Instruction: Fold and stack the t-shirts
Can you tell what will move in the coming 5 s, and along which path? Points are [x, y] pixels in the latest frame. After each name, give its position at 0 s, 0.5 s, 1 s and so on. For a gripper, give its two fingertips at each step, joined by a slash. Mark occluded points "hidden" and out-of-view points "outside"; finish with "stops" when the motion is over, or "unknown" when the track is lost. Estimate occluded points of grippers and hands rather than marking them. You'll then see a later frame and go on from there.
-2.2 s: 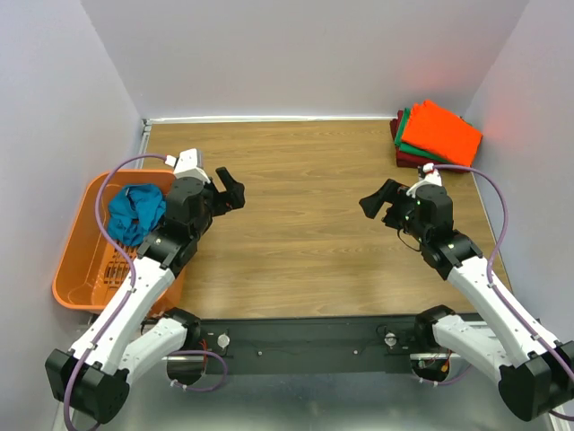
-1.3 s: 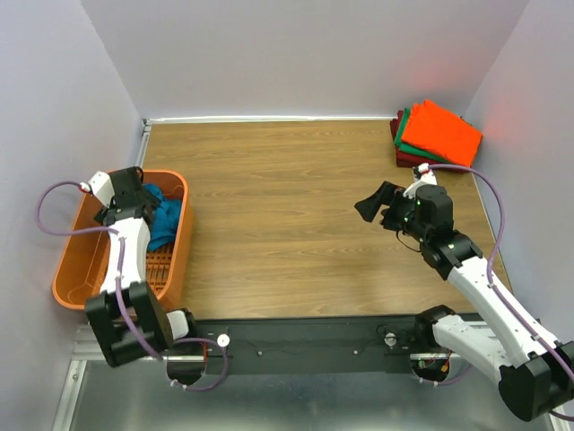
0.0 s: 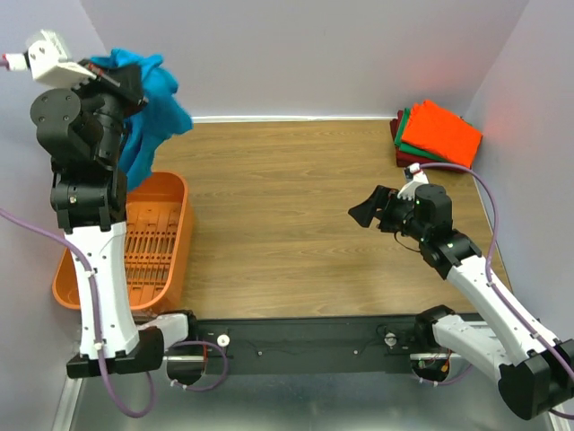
teal t-shirt: [143, 112] [272, 174] [284, 193] [296, 213] [298, 212] [297, 200] [300, 183] [263, 168] [226, 179] [235, 186] [235, 186]
robot's left gripper: [132, 64]/[132, 64] [259, 115]/[259, 115] [255, 199]/[280, 196] [268, 235]/[285, 233] [271, 238]/[282, 236] [265, 211]/[265, 211] [251, 148]/[251, 148] [233, 109]/[233, 109] [237, 85]/[237, 85] [224, 99]/[224, 99] [211, 97]/[211, 97]
robot's right gripper: [351, 210]/[373, 213] [352, 209]/[374, 212] [339, 225]/[360, 228] [329, 228]/[345, 231] [317, 228]/[329, 231] [345, 210]/[345, 210] [363, 148]/[363, 148] [398, 100]/[398, 100] [363, 131]/[363, 131] [292, 220]/[305, 225] [269, 227]/[280, 237]

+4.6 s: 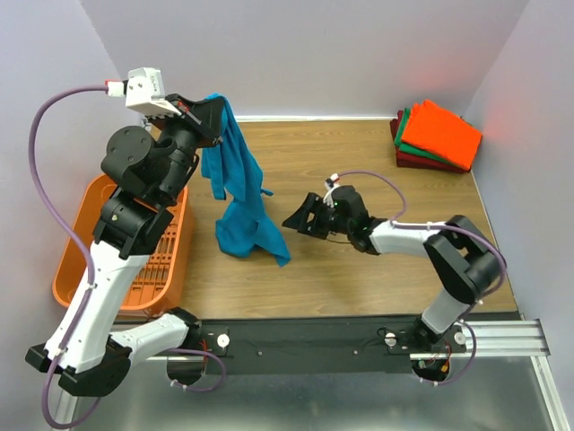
teal t-shirt: [239, 187] [234, 186] [233, 186] [253, 186] [281, 127] [298, 148] [301, 189] [300, 189] [300, 189] [300, 189] [315, 194]
robot's left gripper: [220, 97]/[220, 97] [212, 98]/[212, 98] [216, 102]/[216, 102] [213, 108]/[213, 108] [223, 59]/[223, 59] [226, 125]/[232, 123] [222, 206]/[239, 195] [229, 231]/[246, 220] [225, 231]/[242, 221] [222, 235]/[238, 225] [231, 241]/[246, 232]
robot's right gripper: [283, 224]/[296, 229] [265, 229]/[276, 240] [261, 229]/[262, 230] [288, 192]/[288, 192] [364, 73]/[364, 73] [376, 177]/[376, 177] [370, 221]/[387, 230] [376, 198]/[393, 207] [395, 196]/[410, 205] [398, 203]/[399, 204] [422, 193]/[422, 193]

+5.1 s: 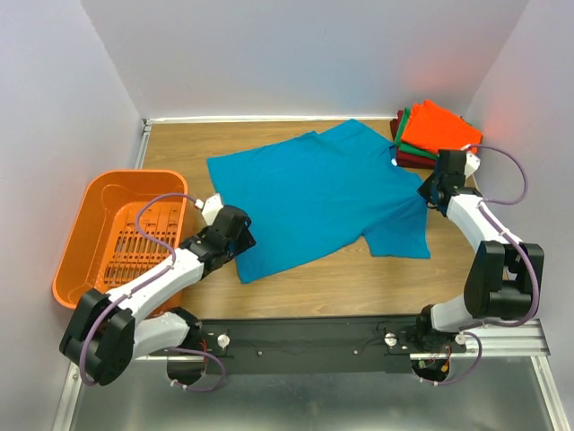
teal t-shirt: [320, 195] [319, 195] [319, 195] [319, 195] [319, 195] [319, 192] [322, 185] [325, 168] [330, 184] [305, 94] [308, 129]
robot's left gripper: [235, 245]/[251, 238] [249, 280]/[265, 272] [246, 286]/[261, 276] [246, 283]/[261, 274] [245, 278]/[255, 272] [241, 268]/[241, 268] [241, 218]/[241, 218] [202, 147]/[202, 147] [176, 117]/[176, 117] [180, 29]/[180, 29] [193, 103]/[193, 103]
robot's right gripper: [425, 192]/[425, 192] [421, 202]/[421, 202] [419, 204]/[419, 204] [418, 204]/[418, 204] [416, 204]/[416, 204] [414, 203]/[414, 203] [409, 193]/[409, 193] [447, 114]/[447, 114] [466, 72]/[466, 72] [439, 28]/[439, 28] [414, 114]/[414, 114]

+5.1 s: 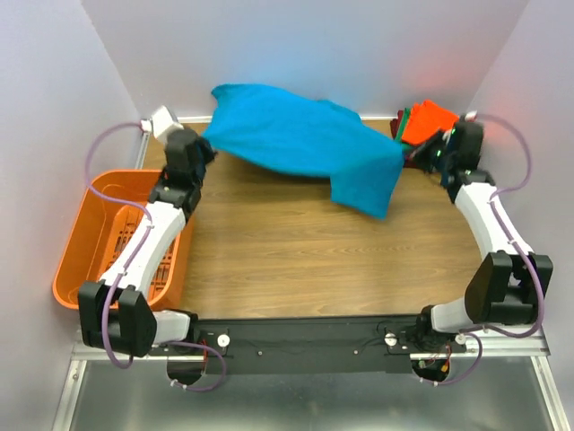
teal t-shirt: [309, 142] [305, 176] [305, 177] [313, 182] [316, 187] stops
robot's left gripper: [204, 140]/[204, 140] [217, 200]/[217, 200] [209, 201]/[209, 201] [222, 208]/[222, 208] [219, 225]/[219, 225] [216, 229]/[216, 229] [220, 222]/[220, 222] [221, 218]/[221, 218] stops
robot's right gripper: [404, 151]/[404, 151] [398, 203]/[398, 203] [396, 221]/[396, 221] [411, 221]/[411, 221] [417, 233]/[417, 233] [422, 232]/[422, 232] [417, 221]/[417, 221] [404, 240]/[404, 240] [394, 258]/[395, 259] [398, 253]/[400, 255] [399, 252]/[400, 253]

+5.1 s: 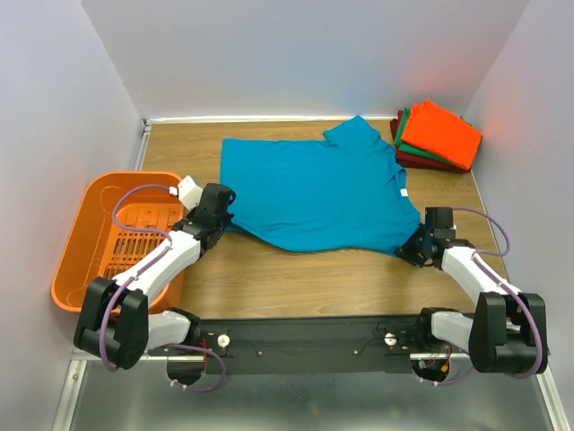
robot's left gripper: [222, 215]/[222, 215] [222, 215]/[222, 215] [222, 215]/[222, 215] [222, 215]/[222, 215] [227, 198]/[227, 198] [229, 197]/[229, 197] [230, 197]/[230, 197] [230, 202]/[230, 202] [230, 203]/[230, 203] [228, 208]/[228, 208] [228, 211]/[228, 211]
robot's right gripper: [397, 252]/[399, 254] [393, 253]/[393, 253] [394, 239]/[394, 239] [396, 221]/[396, 221] [384, 208]/[384, 209] [381, 200]/[391, 207] [375, 206]/[384, 210] [378, 209]/[383, 211] [378, 212]/[382, 214] [384, 209]/[384, 209] [358, 218]/[366, 221]

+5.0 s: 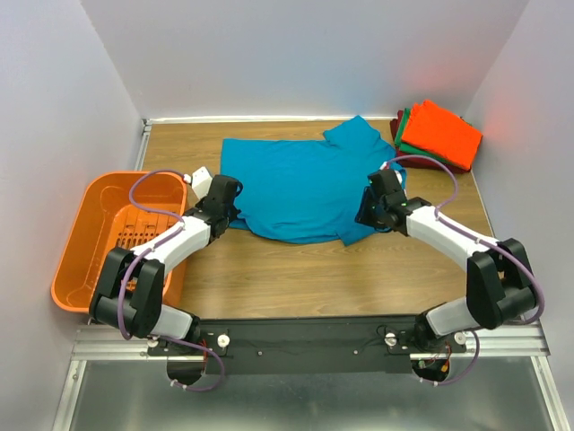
teal t-shirt: [316, 185] [316, 185] [316, 186] [317, 187] [317, 190] [320, 194] stops
robot's left gripper: [228, 211]/[228, 211] [228, 211]/[228, 211] [228, 210]/[228, 210] [226, 214]/[226, 214] [225, 221]/[225, 221] [223, 224]/[223, 224] [223, 222]/[223, 222] [226, 219]/[226, 219] [227, 221]/[227, 221] [227, 225]/[227, 225] [223, 237]/[223, 237]
robot's right gripper: [358, 218]/[366, 221] [348, 228]/[358, 230] [358, 238]/[359, 238] [367, 245]/[367, 245] [372, 251]/[372, 251] [366, 257]/[374, 261] [382, 238]/[393, 244] [393, 259]/[402, 267] [396, 258]/[405, 266] [400, 249]/[400, 249] [408, 235]/[408, 235]

